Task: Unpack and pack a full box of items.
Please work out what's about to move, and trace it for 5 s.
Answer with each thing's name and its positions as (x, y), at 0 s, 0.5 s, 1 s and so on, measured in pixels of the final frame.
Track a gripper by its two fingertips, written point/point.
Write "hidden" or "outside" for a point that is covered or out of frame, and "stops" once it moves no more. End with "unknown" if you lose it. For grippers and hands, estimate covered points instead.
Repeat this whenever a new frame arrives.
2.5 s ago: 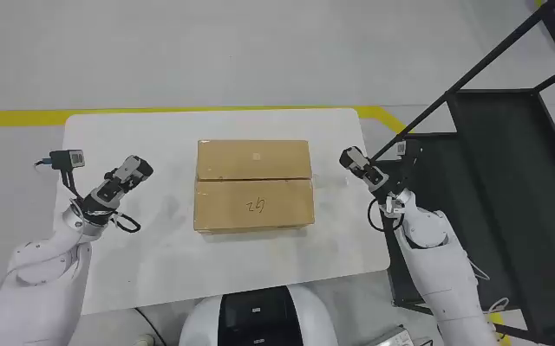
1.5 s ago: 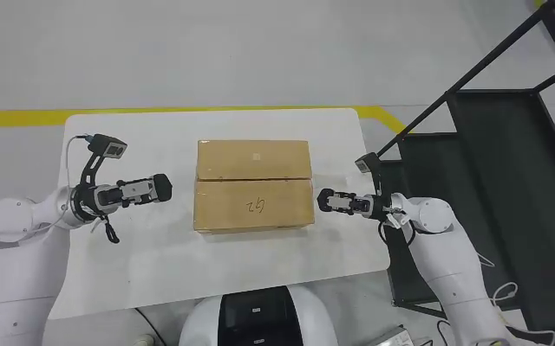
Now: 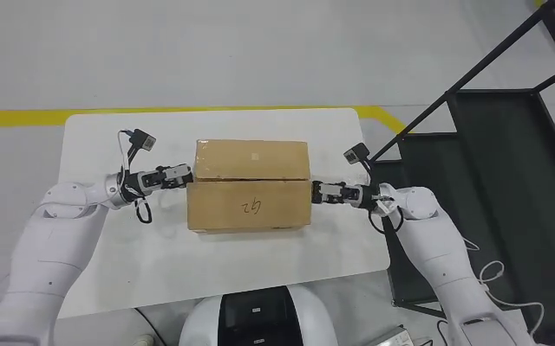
robot's left gripper: (195, 173)/(187, 169) (199, 174)/(188, 169) (198, 173)/(182, 164) (208, 148)/(181, 133) (226, 128)/(200, 108) (230, 119)/(204, 99) (224, 114)/(219, 100) (219, 111)/(218, 99) (213, 103)/(217, 89) (209, 117)/(225, 106) (188, 98)/(192, 82)
robot's right gripper: (321, 188)/(308, 192) (338, 203)/(306, 214) (332, 227)/(301, 236) (319, 257)/(293, 260) (343, 210)/(302, 220) (318, 176)/(306, 178) (330, 187)/(313, 183) (333, 195)/(315, 190) stops

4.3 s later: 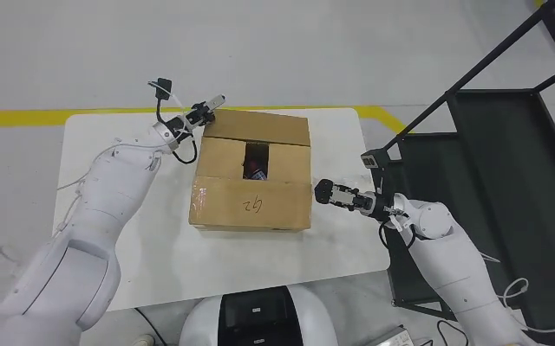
robot's left gripper: (210, 111)/(223, 98) (204, 120)/(218, 107) (175, 84)/(159, 72) (168, 114)/(139, 104) (168, 114)/(139, 104) (168, 114)/(139, 104) (168, 114)/(139, 104) (168, 114)/(139, 104) (170, 118)/(138, 108) (177, 174)/(140, 158) (182, 184)/(148, 166)
robot's right gripper: (333, 195)/(315, 189) (333, 195)/(315, 189) (332, 194)/(315, 189) (319, 177)/(316, 173) (308, 191)/(301, 184) (312, 254)/(297, 240) (293, 281)/(295, 258) (285, 274)/(293, 251) (298, 232)/(295, 221) (236, 222)/(258, 219) (233, 221)/(256, 219)

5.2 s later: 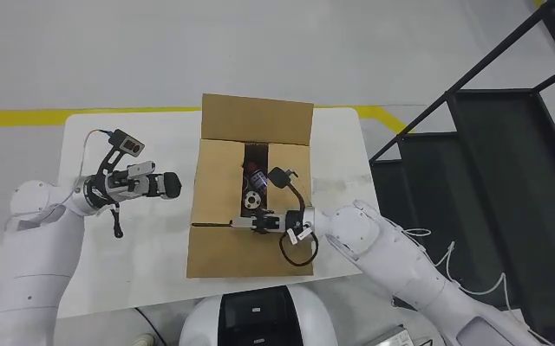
robot's left gripper: (183, 184)/(150, 165) (181, 183)/(152, 164) (168, 165)/(131, 144) (141, 138)/(78, 119) (155, 175)/(145, 143) (185, 189)/(181, 158) (180, 152)/(176, 129) (255, 174)/(267, 155) (258, 173)/(280, 161) (268, 164)/(293, 154) (278, 153)/(293, 138)
robot's right gripper: (231, 223)/(253, 220) (220, 196)/(248, 203) (197, 201)/(217, 201) (141, 234)/(166, 224) (143, 220)/(166, 207) (214, 199)/(227, 186) (252, 193)/(264, 190) (307, 182)/(313, 186) (320, 189)/(321, 193) (312, 201)/(312, 202) (312, 213)/(308, 210)

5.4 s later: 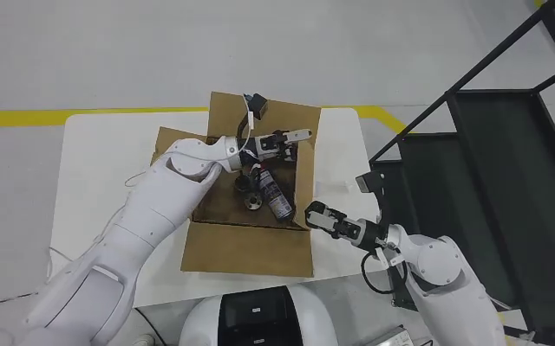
brown cardboard box: (255, 184) (255, 184) (255, 184) (255, 184) (255, 184) (255, 184) (255, 184) (255, 184) (251, 185) (240, 188) (234, 190)
spray can with red cap: (272, 192) (271, 192) (271, 192) (271, 192) (271, 192) (271, 192) (271, 192) (271, 192) (267, 192) (257, 192) (251, 193)
silver flange with holes: (252, 201) (252, 201) (252, 201) (252, 201) (252, 201) (252, 201) (252, 201) (252, 201) (249, 201) (240, 203) (235, 205)
dark metal sleeve: (243, 184) (243, 184) (243, 184) (243, 184) (243, 184) (243, 184) (243, 184) (243, 184) (239, 185) (228, 188) (222, 190)
robot's left gripper: (300, 147)/(308, 133) (330, 156)/(342, 140) (298, 139)/(308, 127) (241, 142)/(245, 133) (184, 171)/(181, 157) (146, 196)/(141, 178) (140, 191)/(136, 178) (151, 178)/(148, 164) (167, 165)/(167, 165) (145, 171)/(144, 171) (125, 177)/(120, 173)
robot's right gripper: (310, 217)/(306, 212) (317, 213)/(318, 209) (336, 195)/(348, 206) (321, 198)/(339, 213) (312, 195)/(334, 209) (276, 197)/(303, 197) (257, 211)/(279, 208) stops

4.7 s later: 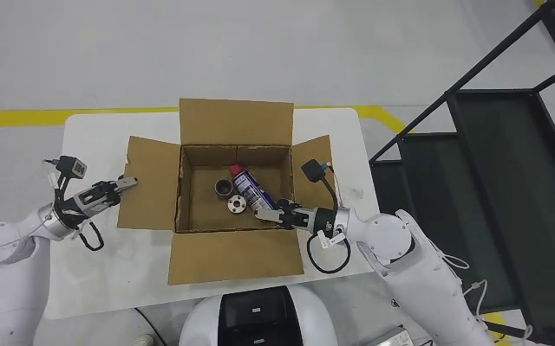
robot's left gripper: (138, 178)/(138, 178) (93, 168)/(75, 154) (70, 154)/(33, 130) stops
robot's right gripper: (256, 213)/(276, 210) (256, 213)/(276, 210) (234, 221)/(262, 207) (214, 221)/(250, 186) (219, 218)/(254, 183) (233, 213)/(262, 174) (232, 207)/(261, 173) (234, 209)/(262, 178) (235, 208)/(260, 181) (239, 201)/(254, 186) (235, 194)/(251, 177)

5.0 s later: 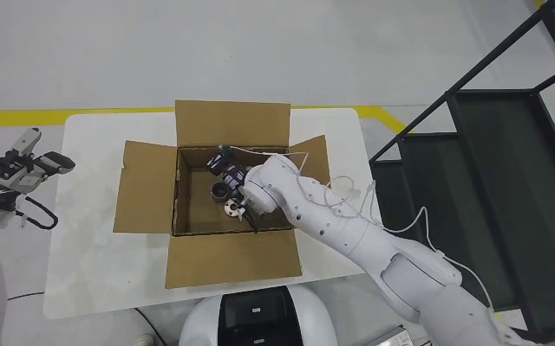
spray can with red cap: (244, 187) (260, 163) (301, 158) (316, 141) (332, 124) (365, 137) (393, 154) (383, 158) (373, 163) (368, 158) (364, 154)
robot's right gripper: (235, 194)/(251, 177) (244, 168)/(263, 150) (288, 166)/(310, 149) (288, 166)/(309, 149) (303, 140)/(325, 129) (378, 118)/(400, 115) (379, 157)/(400, 156) (374, 162)/(395, 162) (363, 159)/(382, 161) (355, 150)/(374, 153) (354, 147)/(373, 150)

